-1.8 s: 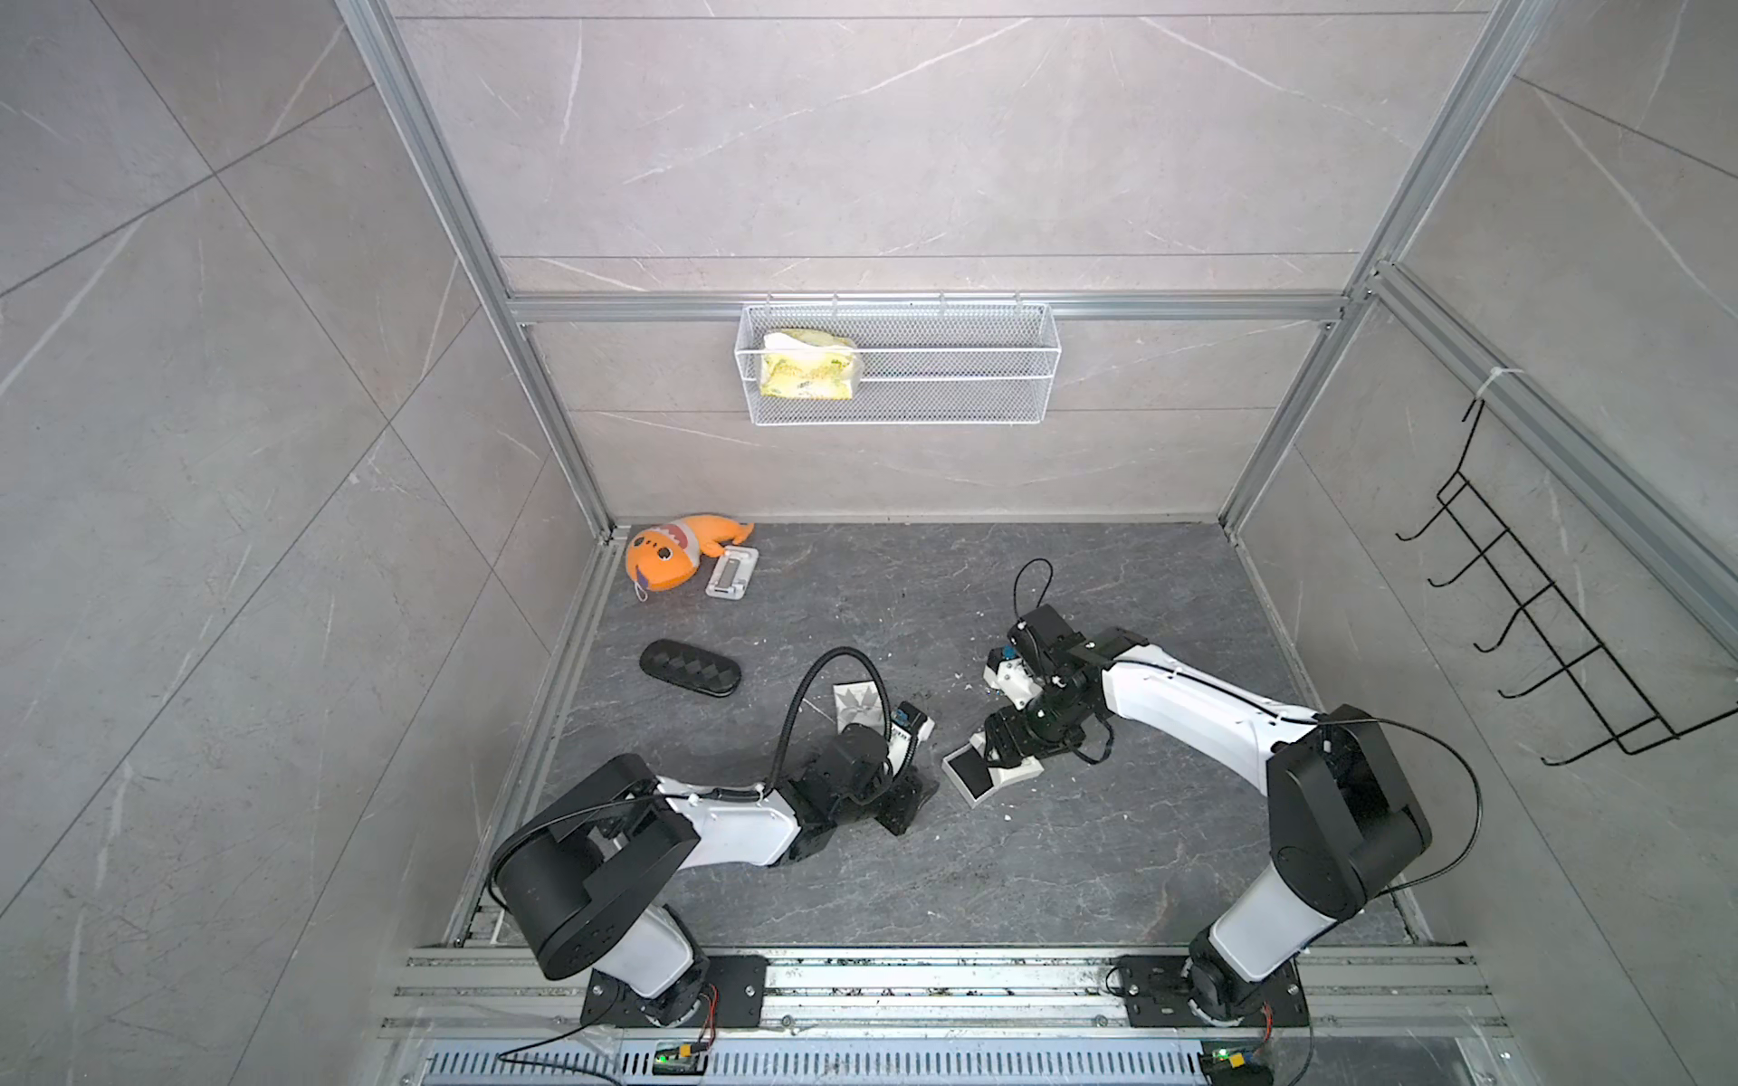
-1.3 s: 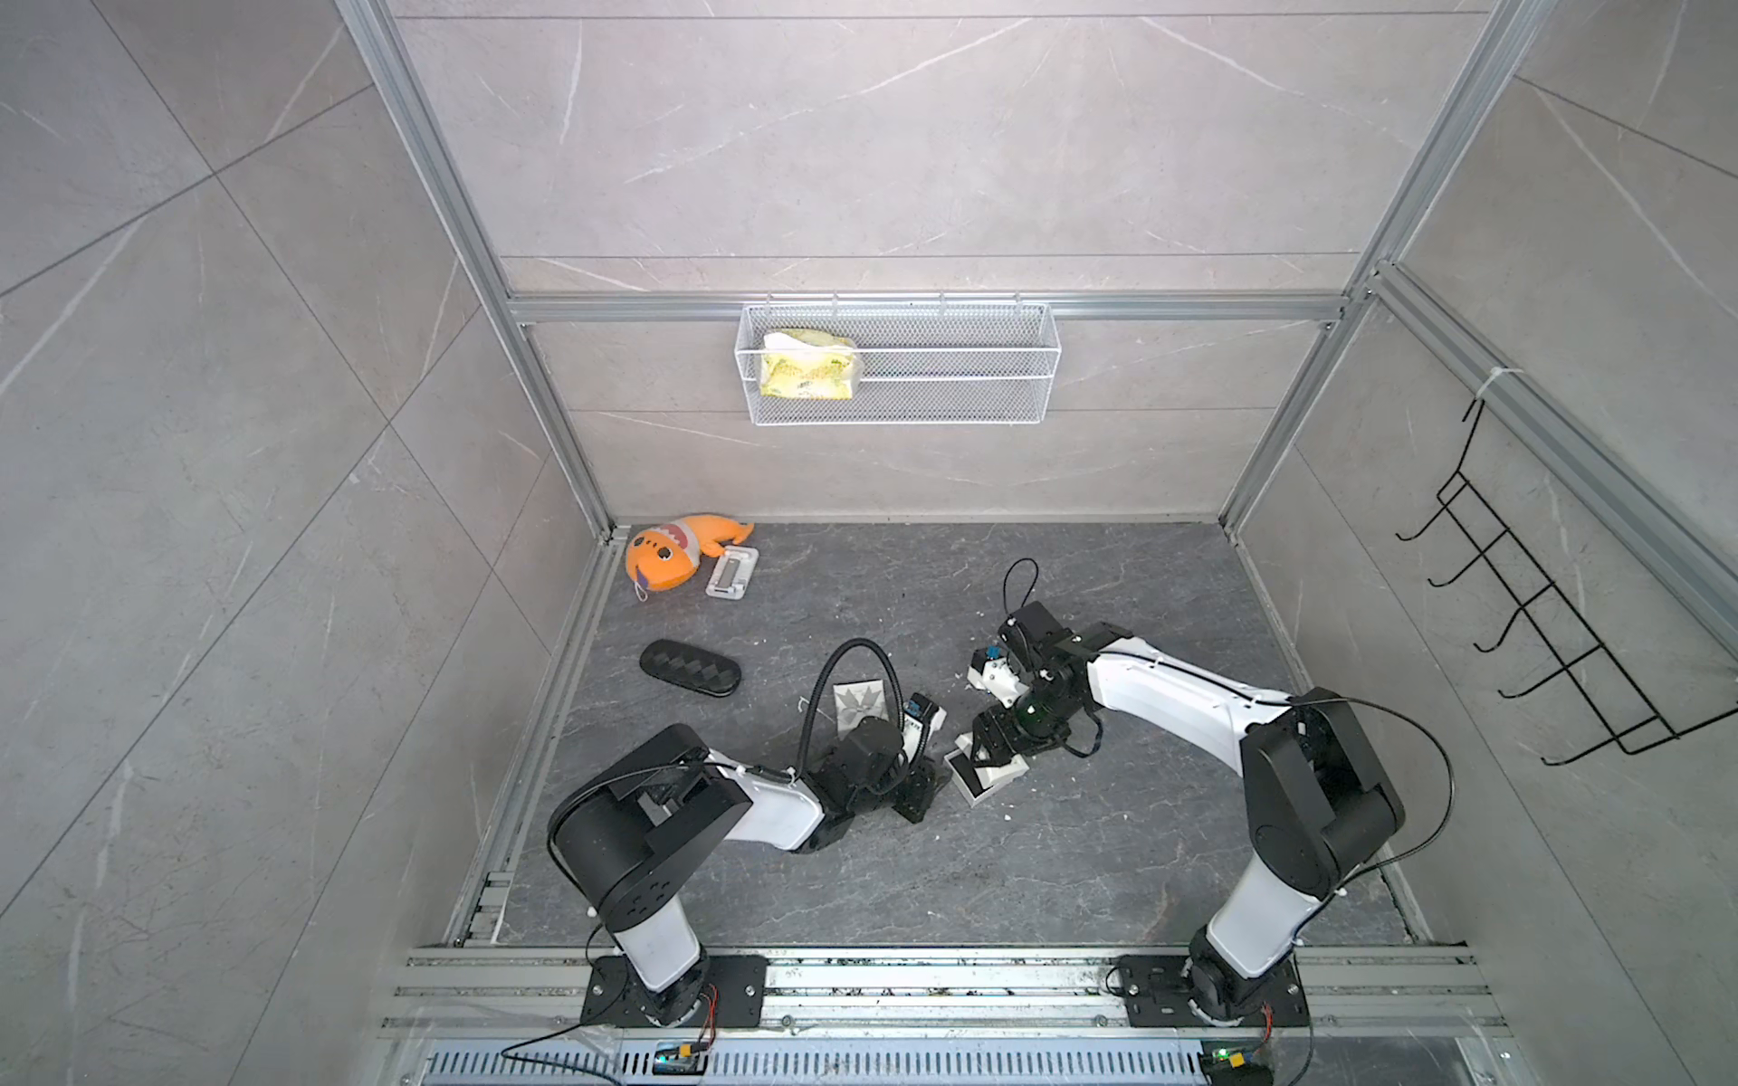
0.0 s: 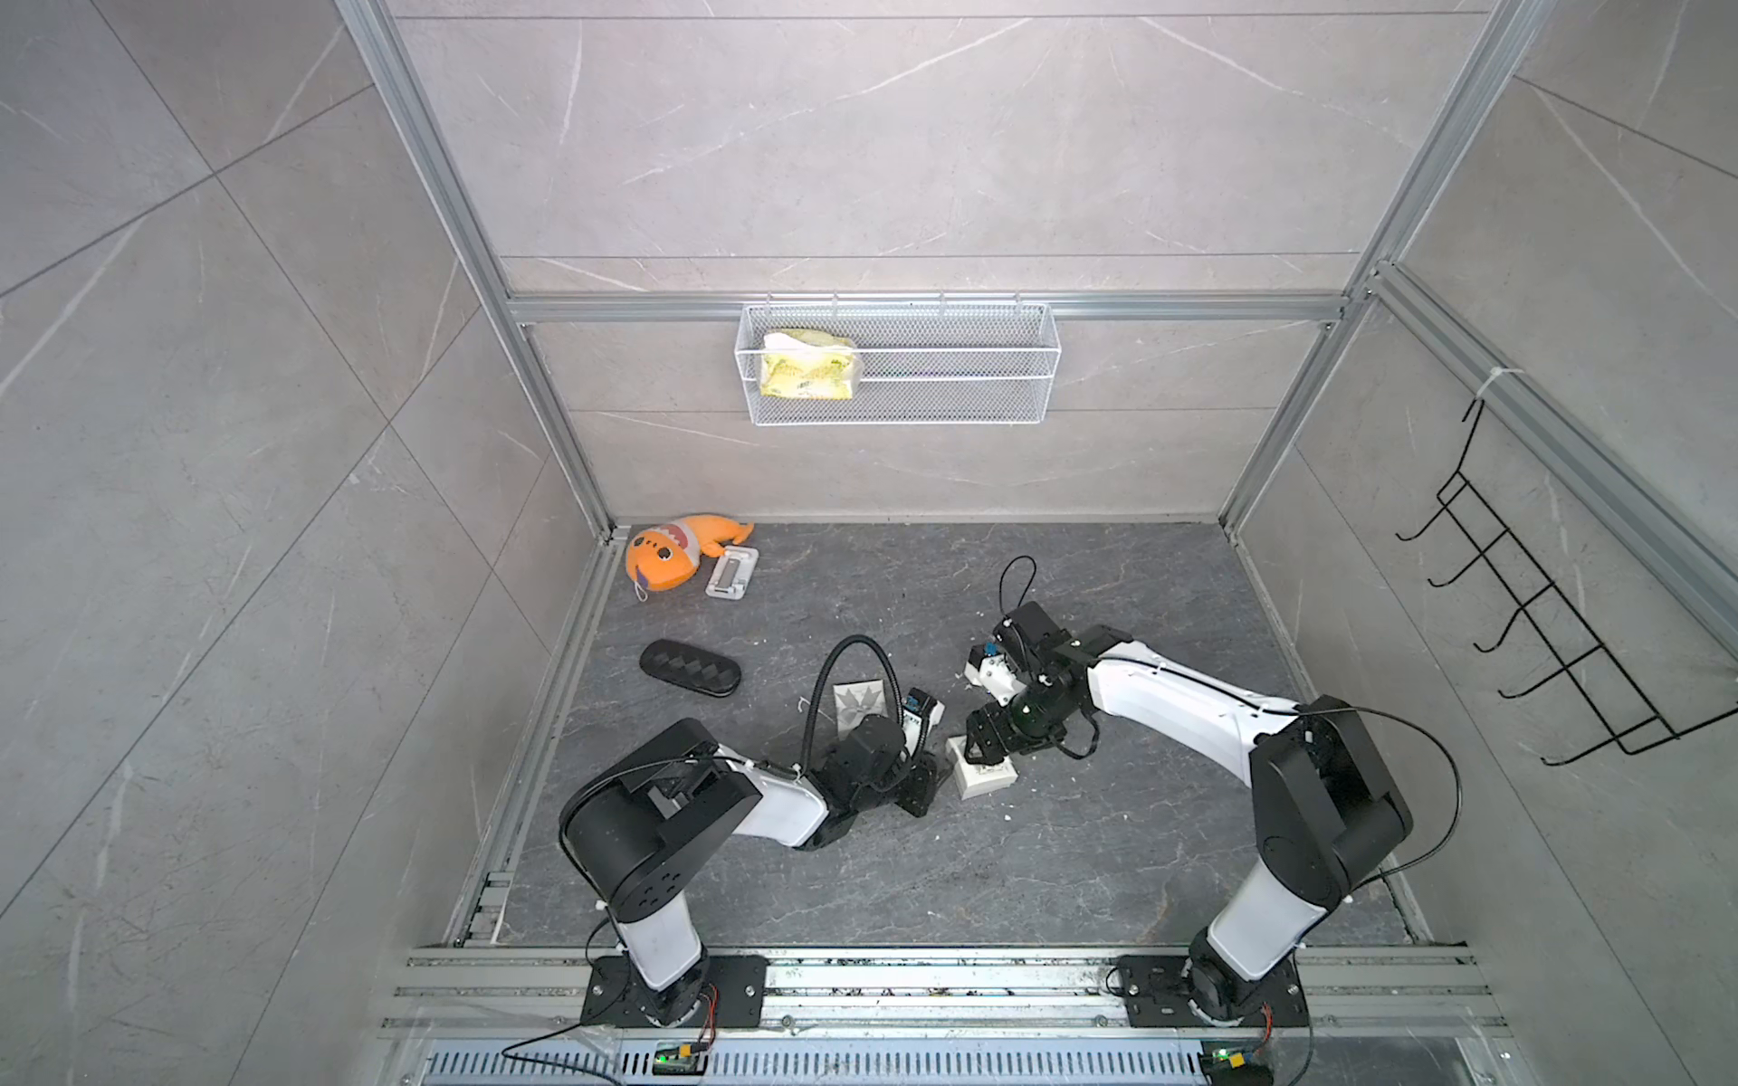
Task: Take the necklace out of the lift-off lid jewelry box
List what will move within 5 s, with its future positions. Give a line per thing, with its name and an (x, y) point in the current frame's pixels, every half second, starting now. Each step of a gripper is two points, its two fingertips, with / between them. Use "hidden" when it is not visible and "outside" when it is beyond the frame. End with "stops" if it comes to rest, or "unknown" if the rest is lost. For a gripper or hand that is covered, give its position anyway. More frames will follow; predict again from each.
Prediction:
white box lid with bow: (980, 763) (977, 765) (972, 768) (974, 766) (1014, 755) (1104, 736) (1138, 730) stops
white box base with black lining: (983, 771) (979, 772) (972, 774) (974, 771) (1014, 760) (1104, 742) (1137, 736) stops
white box lid with bow: (861, 709) (861, 709) (861, 709) (861, 709) (861, 709) (861, 709) (861, 709) (863, 708) (876, 703) (900, 697) (911, 696)
white square box base: hidden hidden hidden (861, 714) (861, 714) (861, 714) (861, 714) (863, 714) (876, 712) (900, 706) (911, 704)
robot's left gripper: (936, 761)/(952, 771) (908, 751)/(927, 761) (876, 734)/(896, 744) (842, 717)/(865, 725) (828, 715)/(851, 723) (819, 709)/(841, 715) (797, 709)/(838, 715) (821, 724)/(857, 728) (857, 712)/(882, 716) (869, 715)/(895, 718) (800, 719)/(841, 721)
robot's right gripper: (968, 760)/(1007, 747) (965, 763)/(999, 751) (969, 770)/(1007, 753) (950, 785)/(1002, 759) (972, 776)/(1020, 757) (1086, 744)/(1140, 747) (1097, 725)/(1158, 730) (992, 701)/(1041, 692) (953, 714)/(996, 705) (927, 723)/(972, 707) (903, 707)/(944, 674)

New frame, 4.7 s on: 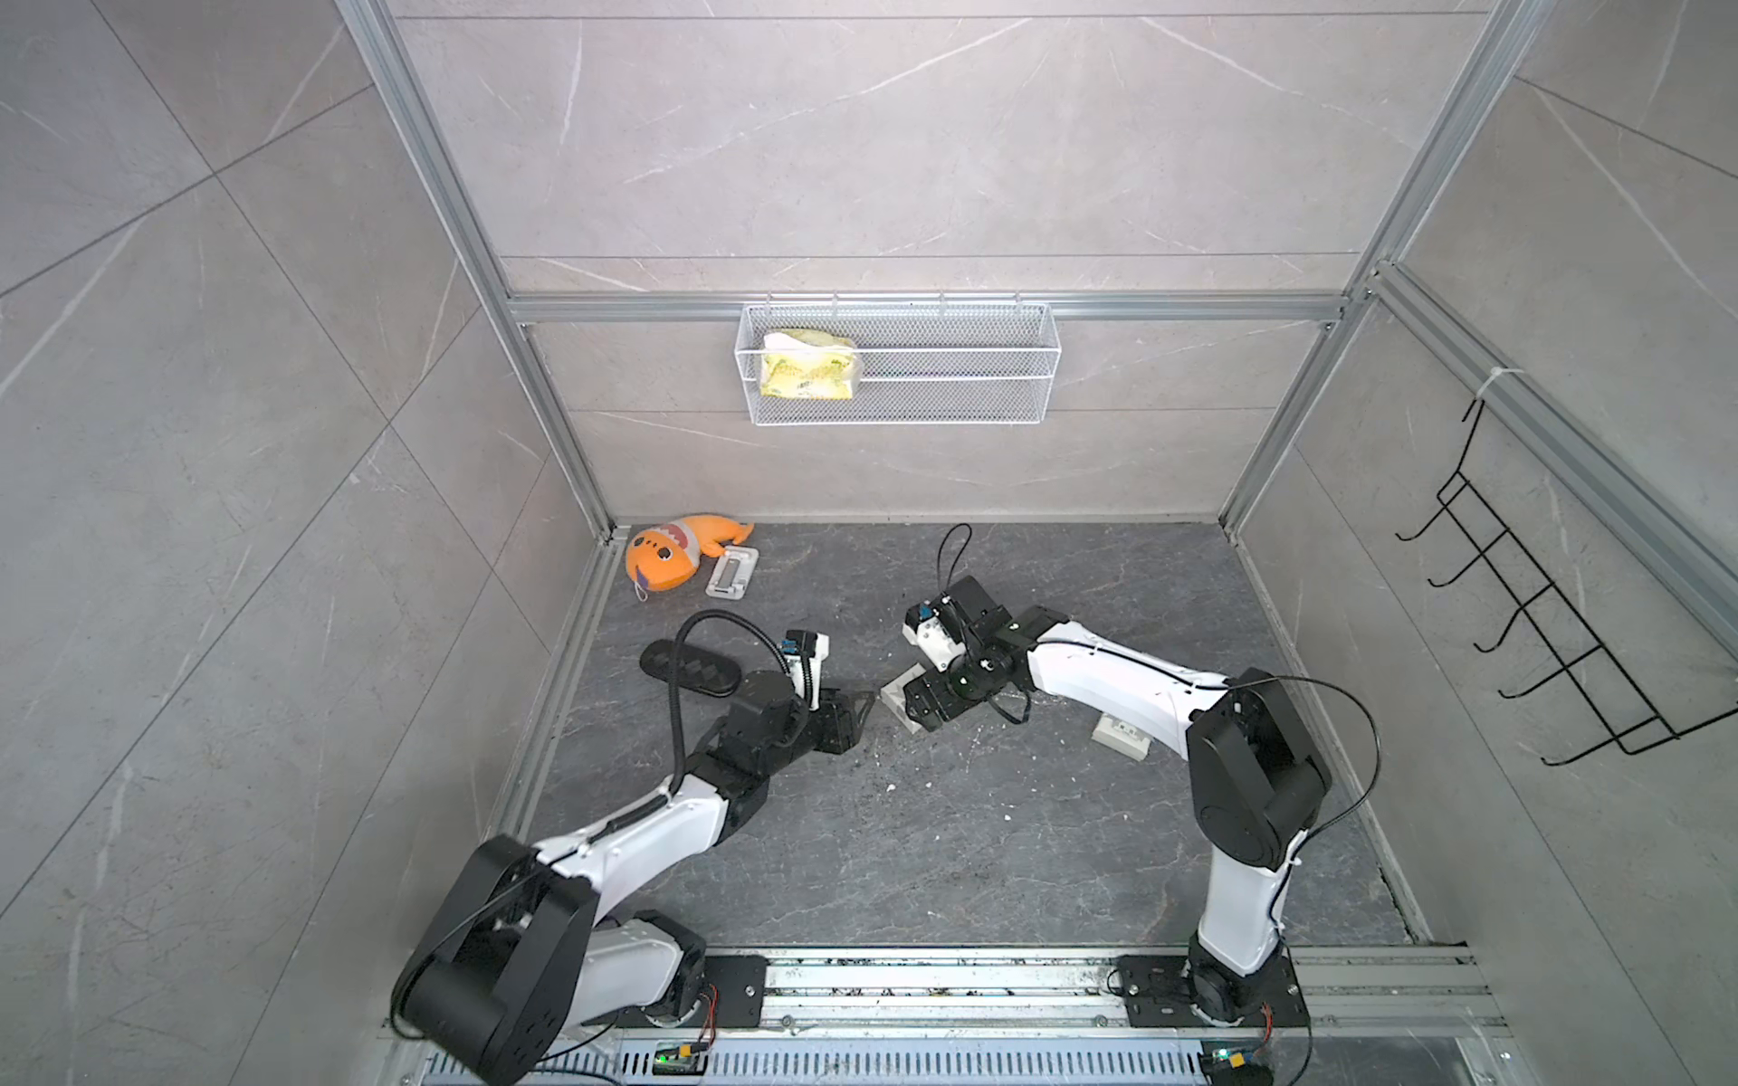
white box lid with bow: (910, 695) (912, 696) (915, 698) (914, 699) (913, 700) (917, 684) (913, 668) (912, 664) (911, 662) (910, 660) (950, 687)
white square box base: (910, 703) (912, 704) (915, 706) (913, 707) (910, 708) (912, 688) (908, 671) stops
robot's left gripper: (841, 694)/(872, 698) (796, 726)/(838, 727) (794, 726)/(836, 727) (795, 727)/(836, 729) (831, 724)/(867, 731) (887, 679)/(903, 698) (891, 671)/(903, 693) (896, 656)/(906, 678) (898, 654)/(906, 672) (895, 659)/(903, 675) (887, 669)/(898, 686)
robot's right gripper: (910, 714)/(955, 687) (903, 712)/(943, 678) (896, 712)/(935, 681) (900, 711)/(935, 685) (901, 718)/(934, 700) (912, 692)/(931, 684) (910, 674)/(918, 667) (908, 668)/(915, 661) (907, 664)/(913, 656) (908, 666)/(913, 658) (938, 663)/(949, 654)

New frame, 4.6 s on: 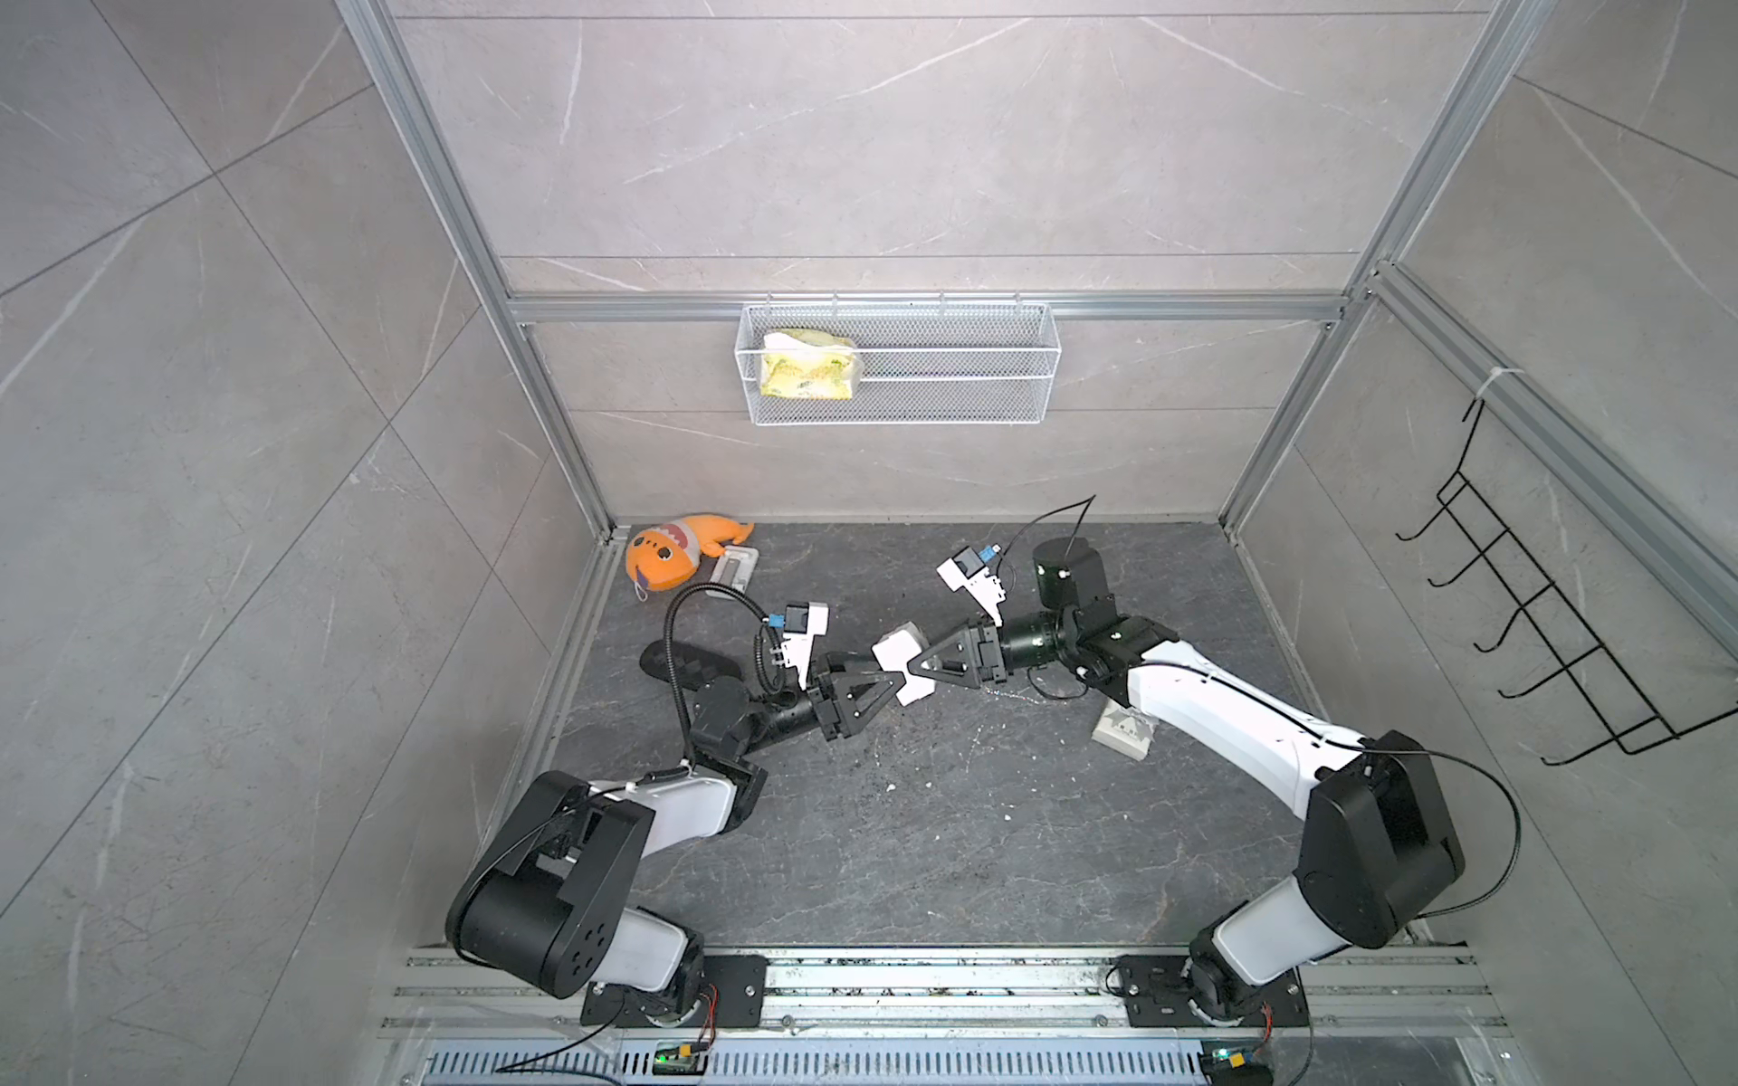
white box lid with bow: (910, 660) (960, 694) (1011, 729) (1008, 740) (1003, 741) hidden hidden hidden hidden hidden hidden
white square box base: (902, 665) (897, 671) (892, 678) (893, 681) (898, 690) (914, 724) (932, 764) (951, 804) stops
robot's left gripper: (893, 661)/(902, 677) (885, 670)/(897, 688) (878, 674)/(893, 694) (881, 677)/(895, 696) (891, 683)/(899, 706) (893, 685)/(900, 711) (877, 684)/(894, 710) (834, 690)/(869, 707) (832, 704)/(867, 720) (833, 707)/(868, 722) (833, 732)/(867, 743)
robot's right gripper: (910, 667)/(915, 658) (948, 667)/(967, 658) (998, 742)/(1037, 732) (992, 745)/(1036, 732) (926, 676)/(937, 667) (905, 679)/(908, 675) (939, 699)/(940, 699) (970, 785)/(971, 784) (954, 787)/(976, 776) (939, 802)/(961, 788) (945, 801)/(953, 796)

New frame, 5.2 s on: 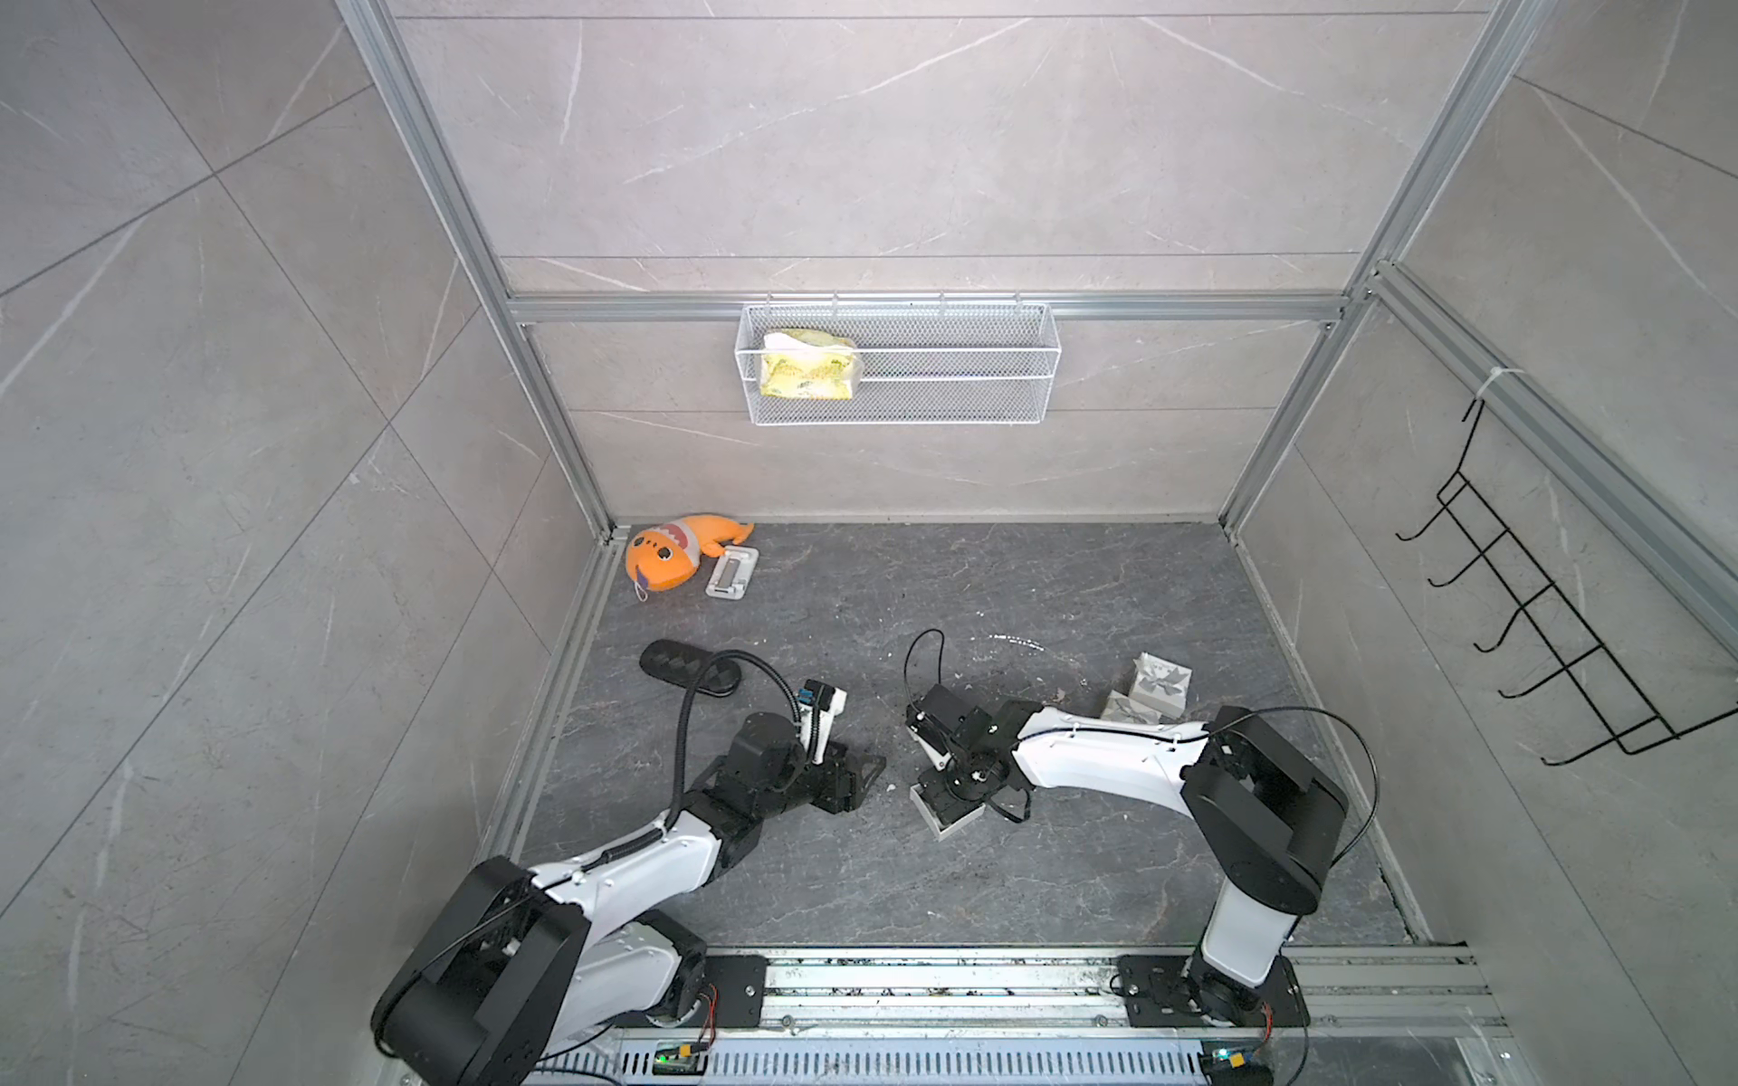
black foam insert: (948, 801) (935, 792) (923, 784) (916, 765) (922, 734) (927, 713) (930, 704) (933, 700) (940, 695) (953, 681) (959, 672)
robot's left gripper: (849, 750)/(884, 764) (883, 758)/(917, 776) (874, 759)/(908, 775) (865, 752)/(902, 767) (898, 699)/(933, 716) (927, 692)/(950, 702) (934, 686)/(949, 692) (939, 687)/(954, 693) (946, 691)/(947, 691) (936, 673)/(937, 674) (939, 669)/(940, 669)
robot's right gripper: (943, 797)/(945, 796) (929, 791)/(931, 790) (932, 787)/(934, 786) (927, 761)/(929, 761) (950, 709)/(952, 708) (946, 696)/(948, 695) (949, 696)/(950, 695) (952, 695)/(953, 694) (951, 696)/(956, 693) (960, 699)/(980, 684) (955, 713)/(966, 704)

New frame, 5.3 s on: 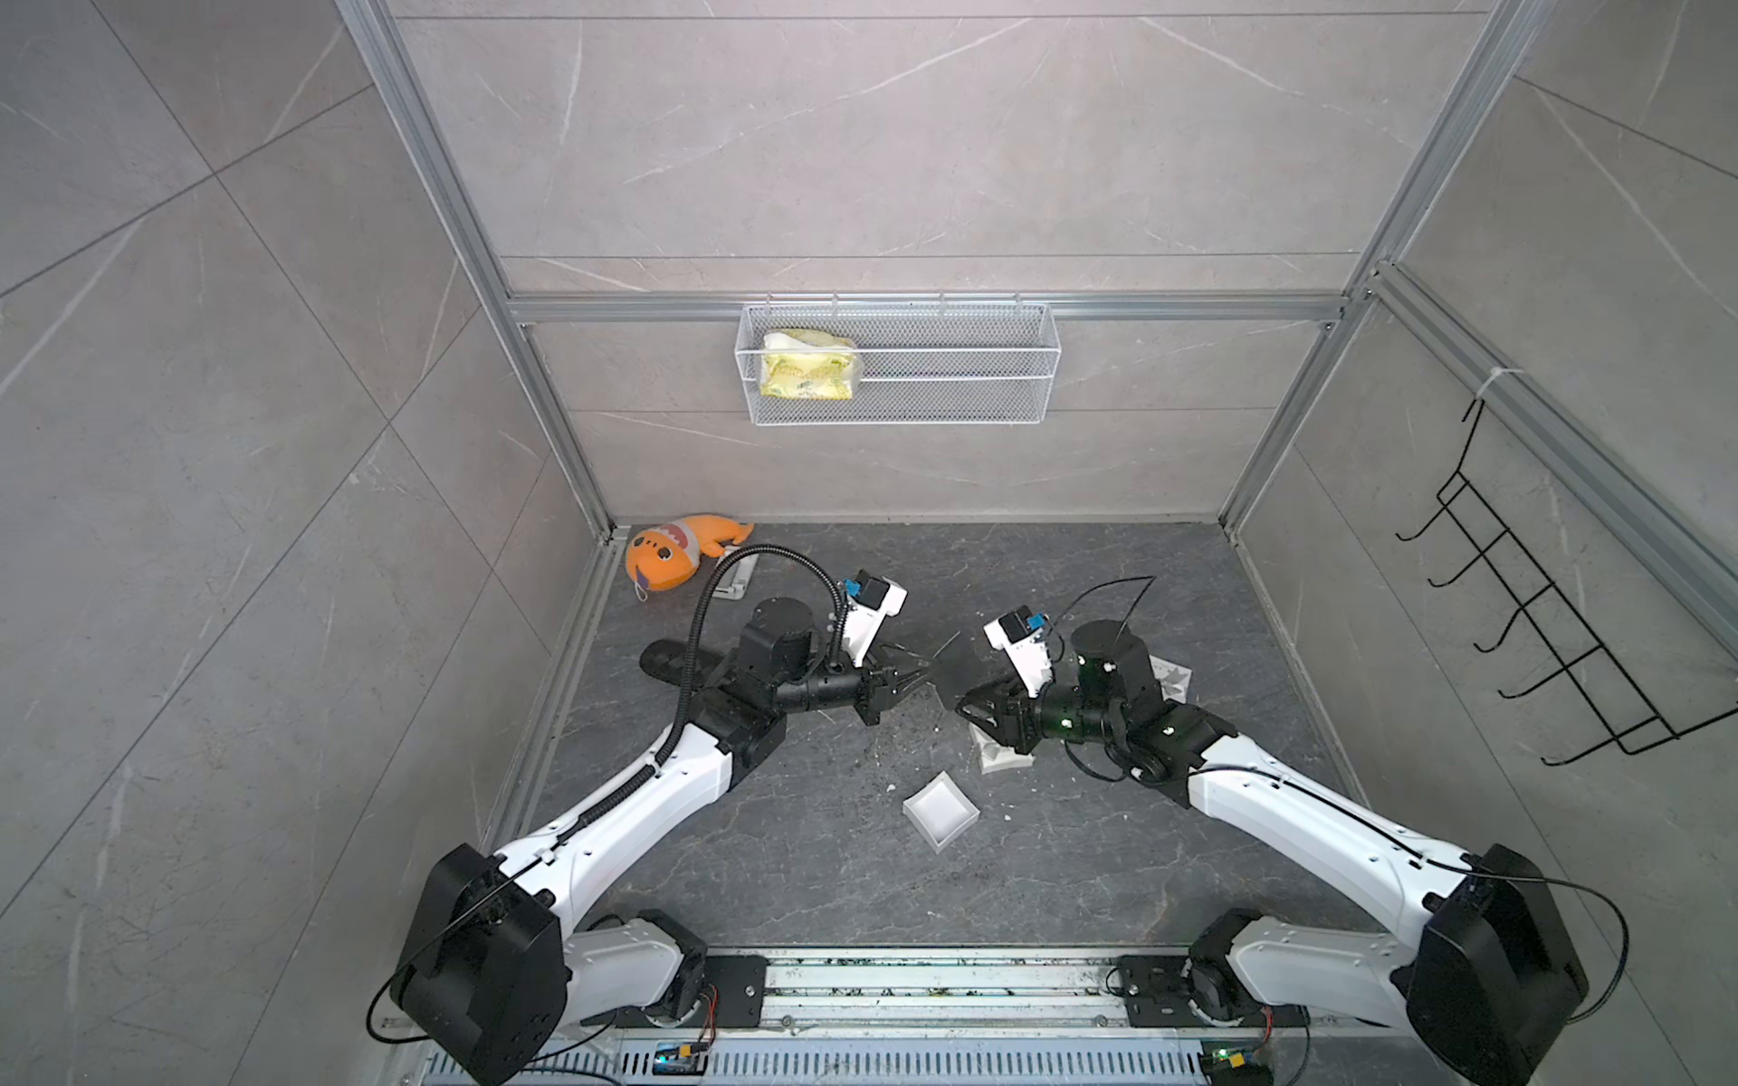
black foam insert: (959, 671) (959, 668) (956, 663) (954, 658) (958, 657) (957, 657) (942, 643) (893, 642) (834, 653) (829, 672) (838, 681)
thin silver necklace: hidden hidden hidden hidden hidden hidden (959, 679) (956, 685) (920, 660) (901, 649) (919, 665)
robot's left gripper: (938, 667)/(939, 667) (939, 665)/(939, 665) (937, 661)/(938, 661) (934, 655)/(934, 655) (938, 660)/(938, 661) (937, 658)/(937, 659) (923, 642)/(924, 643) (868, 637)/(868, 637) (822, 661)/(823, 661) (815, 675)/(816, 675) (824, 683)/(825, 683)
robot's right gripper: (954, 706)/(965, 697) (953, 701)/(965, 692) (962, 698)/(964, 696) (960, 702)/(971, 693) (953, 697)/(964, 686) (955, 688)/(959, 683) (970, 695)/(975, 691) (972, 686)/(977, 682) (917, 630)/(922, 627) (904, 644)/(910, 642) (952, 667)/(959, 665)

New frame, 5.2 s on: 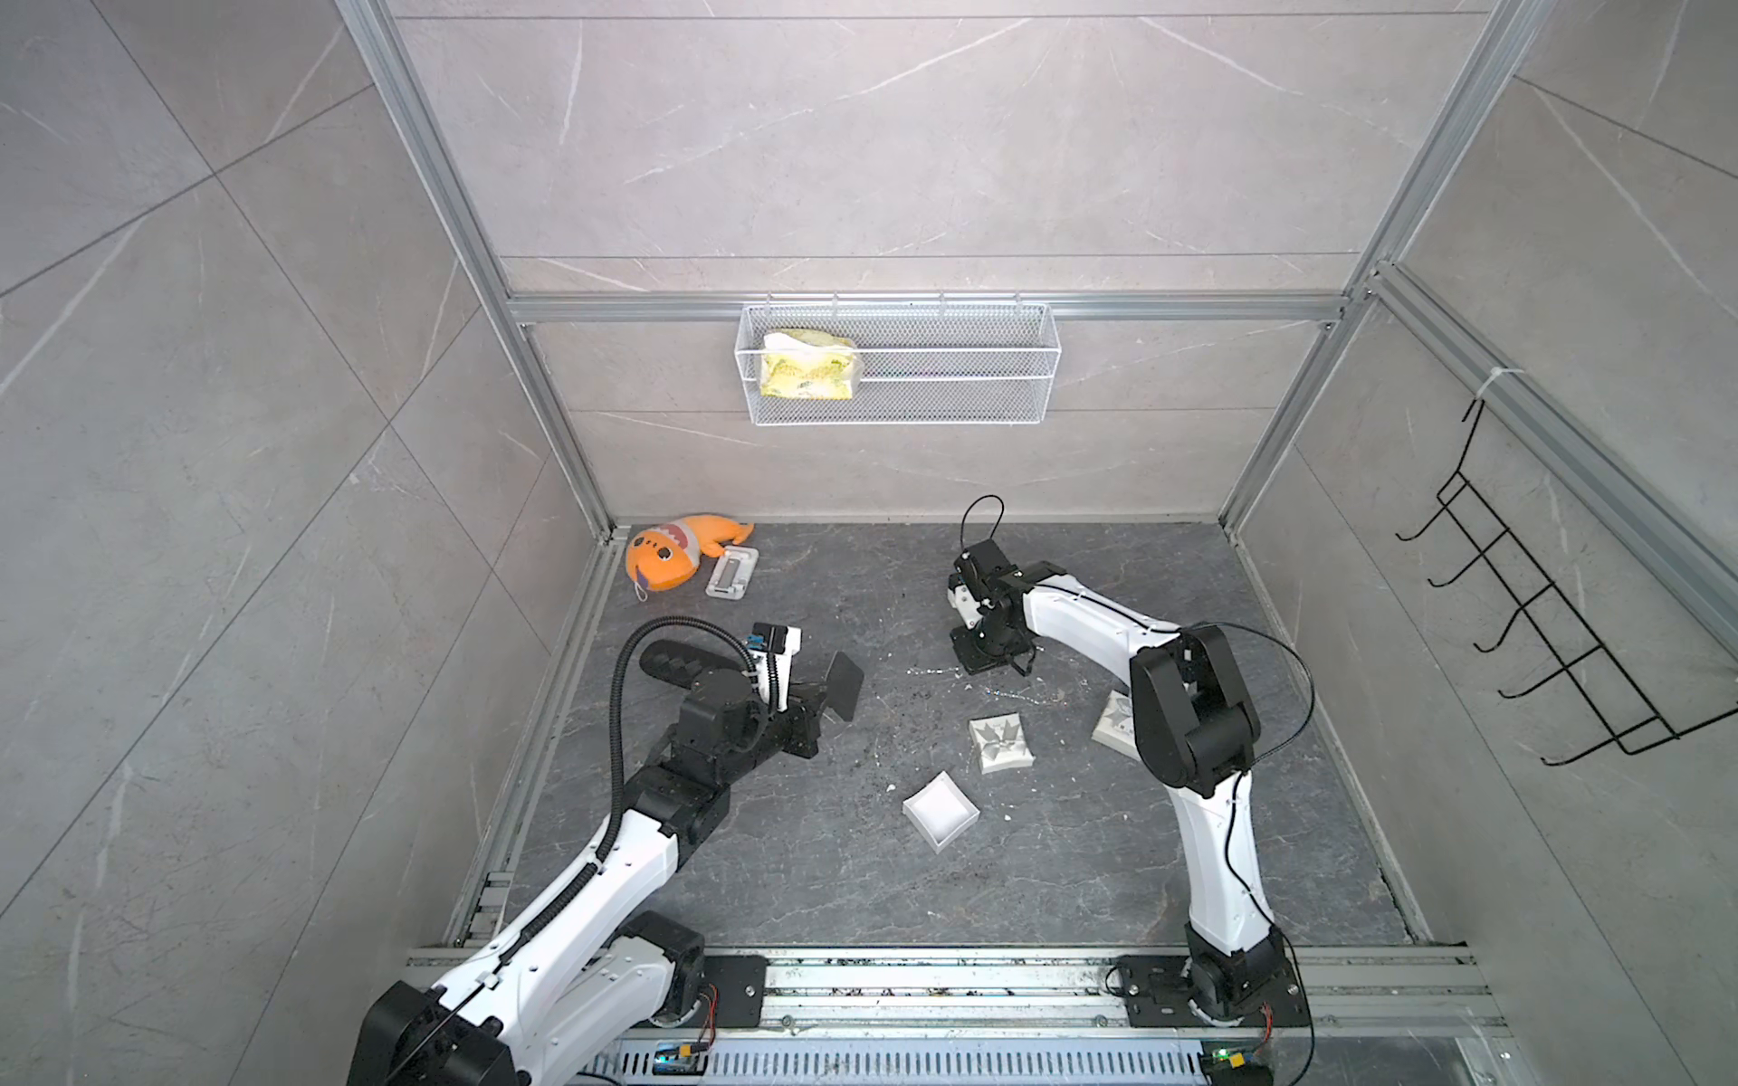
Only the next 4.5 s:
black foam insert: (842, 684) (874, 684) (918, 676) (934, 697) (950, 719) (958, 784) (948, 801) stops
robot's left gripper: (831, 688)/(832, 688) (862, 687)/(862, 687) (899, 678)/(899, 679) (910, 691)/(910, 691) (902, 685)/(912, 700) (851, 726)/(879, 738) (866, 785)/(894, 800) (868, 796)/(892, 809) (868, 789)/(891, 800) (867, 780)/(891, 791)
robot's right gripper: (970, 664)/(977, 662) (977, 672)/(1005, 663) (954, 697)/(968, 675) (943, 695)/(947, 677) (951, 699)/(952, 698) (964, 796)/(965, 795) (951, 804)/(952, 804) (950, 811)/(952, 811) (942, 808)/(967, 795) (956, 791)/(973, 781)

